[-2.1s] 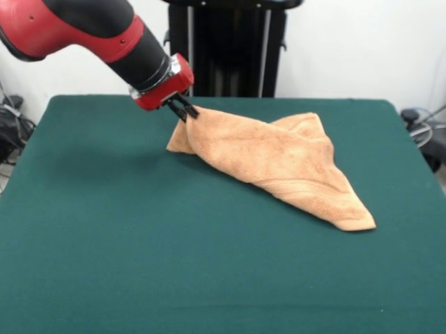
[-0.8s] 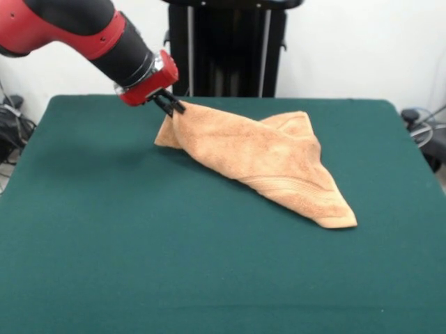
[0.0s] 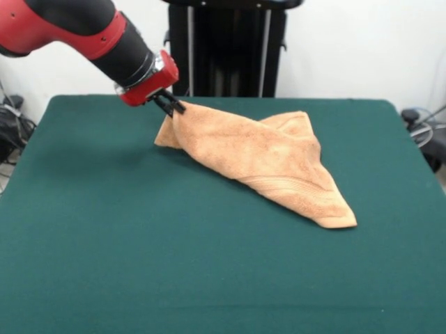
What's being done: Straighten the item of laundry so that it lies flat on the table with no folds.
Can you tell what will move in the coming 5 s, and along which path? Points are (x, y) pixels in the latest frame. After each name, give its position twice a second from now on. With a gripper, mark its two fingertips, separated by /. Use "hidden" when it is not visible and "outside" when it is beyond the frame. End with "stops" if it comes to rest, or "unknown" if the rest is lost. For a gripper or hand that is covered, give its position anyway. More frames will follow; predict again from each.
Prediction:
gripper: (184, 113)/(184, 113) (191, 112)/(173, 124) (190, 114)/(171, 126) (194, 111)/(176, 123) (200, 107)/(182, 119) (207, 111)/(189, 123) (220, 117)/(202, 129) (235, 118)/(217, 131) (235, 118)/(217, 131) (234, 120)/(216, 133) (240, 128)/(222, 141)

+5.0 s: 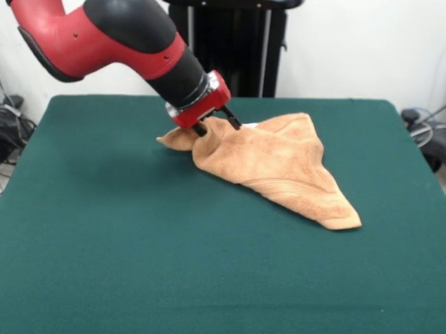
orange towel: (267, 162) (269, 164) (269, 164) (269, 164) (269, 164) (267, 163) (270, 165) (278, 167) (288, 168) (291, 170) (290, 172)
gripper: (240, 128)/(222, 141) (243, 135)/(225, 148) (245, 136)/(226, 149) (244, 136)/(226, 149) (241, 136)/(223, 148) (231, 131)/(214, 145) (233, 129)/(217, 146) (243, 123)/(228, 143) (261, 108)/(248, 130) (258, 111)/(244, 132) (244, 115)/(230, 134)

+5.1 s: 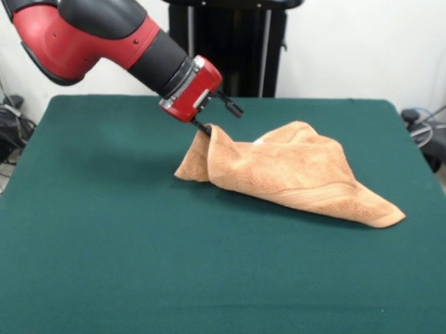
gripper: (244, 115)/(229, 134) (243, 117)/(228, 135) (246, 117)/(231, 134) (247, 116)/(232, 133) (243, 115)/(229, 131) (238, 115)/(223, 131) (232, 116)/(216, 132) (232, 116)/(216, 132) (241, 118)/(225, 134) (248, 126)/(232, 141) (255, 126)/(240, 142)

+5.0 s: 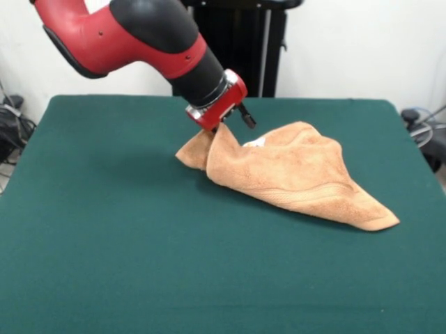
gripper: (255, 126)/(240, 142) (255, 133)/(239, 148) (257, 142)/(241, 158) (254, 144)/(238, 159) (253, 147)/(236, 161) (252, 153)/(234, 166) (254, 159)/(234, 170) (237, 168)/(214, 176) (198, 171)/(175, 175) (213, 162)/(189, 167) (229, 155)/(205, 160)

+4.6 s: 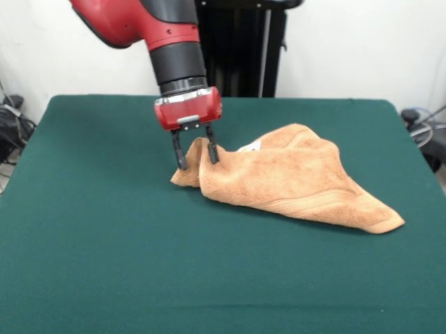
gripper: (217, 160)/(194, 165) (228, 154)/(204, 159) (224, 153)/(201, 158) (230, 152)/(206, 158) (240, 153)/(217, 159) (243, 154)/(221, 160) (241, 154)/(219, 160) (239, 153)/(217, 159) (232, 152)/(209, 158) (233, 150)/(210, 155) (235, 147)/(211, 153)

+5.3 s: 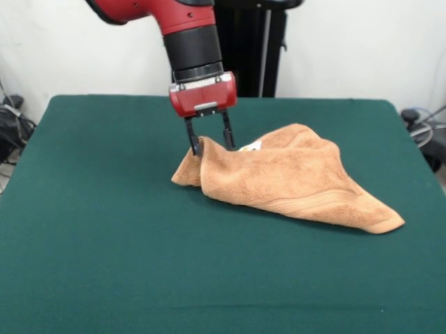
gripper: (232, 146)/(208, 152) (239, 146)/(215, 152) (255, 132)/(232, 139) (252, 98)/(230, 105) (234, 89)/(210, 95) (223, 98)/(199, 104) (219, 110)/(195, 116) (218, 123)/(194, 128) (222, 132)/(198, 137) (225, 139)/(201, 144) (225, 143)/(202, 148)

